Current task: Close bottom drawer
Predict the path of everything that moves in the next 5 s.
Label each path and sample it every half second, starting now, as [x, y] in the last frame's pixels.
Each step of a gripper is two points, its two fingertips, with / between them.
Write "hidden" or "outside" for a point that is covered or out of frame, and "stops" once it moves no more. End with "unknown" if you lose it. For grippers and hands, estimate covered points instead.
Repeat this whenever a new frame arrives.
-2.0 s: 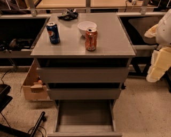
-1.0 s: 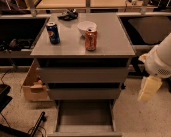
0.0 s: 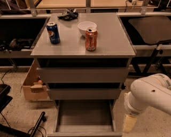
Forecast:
grey drawer: [85, 119] [85, 119] [85, 119] [85, 119] [85, 119] [85, 119] [85, 119] [85, 119] [85, 119] [85, 117] [85, 114]
robot gripper: [126, 132]/[125, 94] [122, 133]/[122, 96] [114, 136]/[114, 105] [105, 136]/[106, 112] [101, 136]/[102, 119] [100, 136]/[100, 127] [97, 136]/[98, 133] [96, 136]/[97, 133] [95, 136]/[97, 135] [94, 136]/[95, 134] [93, 136]/[95, 131]

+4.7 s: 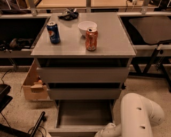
grey drawer: [85, 116] [85, 112] [85, 110] [85, 107] [85, 106] [85, 105] [85, 101] [85, 99] stops
robot gripper: [93, 136]/[95, 134] [93, 136]/[94, 130] [92, 133]/[94, 127] [90, 127]/[92, 123] [89, 125]/[91, 121] [88, 122]/[90, 119] [88, 117]/[90, 113] [88, 115]/[90, 110] [88, 113]/[90, 109] [88, 113]/[90, 108] [88, 116]/[89, 108]

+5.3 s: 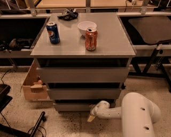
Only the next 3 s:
robot gripper: [88, 121]/[90, 106] [88, 121]/[90, 106] [88, 117]/[90, 107] [92, 115]/[93, 108] [101, 116]/[102, 108] [108, 116]/[107, 107] [120, 113]/[119, 104]

